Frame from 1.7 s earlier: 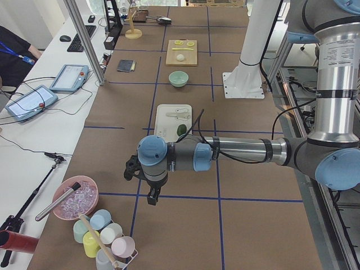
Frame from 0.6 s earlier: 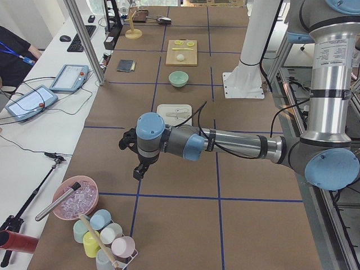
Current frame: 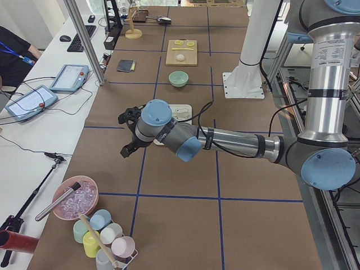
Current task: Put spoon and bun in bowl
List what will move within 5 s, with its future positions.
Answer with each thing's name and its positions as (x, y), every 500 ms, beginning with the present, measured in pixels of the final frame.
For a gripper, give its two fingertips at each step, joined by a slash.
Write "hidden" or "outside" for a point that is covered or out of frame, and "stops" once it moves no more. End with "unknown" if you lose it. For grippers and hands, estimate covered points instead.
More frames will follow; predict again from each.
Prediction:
white spoon: (176, 115) (176, 115) (176, 115) (176, 115) (176, 115) (176, 115) (176, 115) (176, 115) (176, 112) (176, 109) (174, 92)
left gripper: (123, 157)/(125, 152) (137, 141)/(139, 138) (152, 126)/(153, 123) (161, 118)/(163, 115) (166, 118)/(167, 114) (171, 118)/(172, 114) (171, 117)/(172, 115) (171, 116)/(172, 115) (171, 113)/(172, 112) (170, 110)/(172, 109) (169, 94)/(170, 92)

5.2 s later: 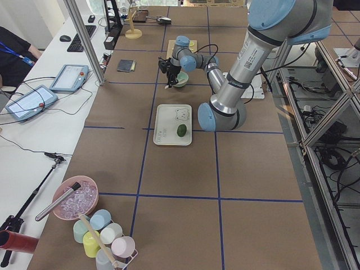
left gripper: (169, 88)/(170, 86) (172, 86)/(173, 84) (174, 85)/(176, 82) (173, 88)/(174, 85) (151, 114)/(150, 110) (130, 140)/(126, 135) (142, 170)/(141, 165) (158, 200)/(159, 194) stops
right gripper: outside outside outside outside outside (177, 13)/(177, 11) (181, 30)/(181, 27) (185, 47)/(185, 44) (184, 51)/(184, 49) (183, 55)/(183, 52) (183, 57)/(183, 55)

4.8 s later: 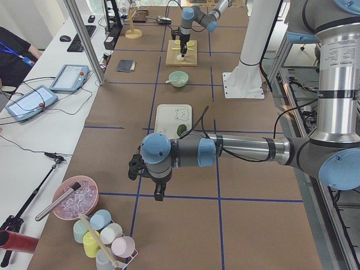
round white bun: (181, 57) (181, 57) (181, 57) (180, 60) (178, 65) (176, 71) (176, 74) (177, 78) stops
right gripper: (183, 57)/(183, 55) (182, 58)/(182, 55) (182, 58)/(182, 55) (181, 61)/(181, 58) (179, 66)/(179, 63) (177, 70)/(178, 67) (174, 68)/(175, 65) (171, 66)/(172, 63) (161, 38)/(161, 35) outside outside

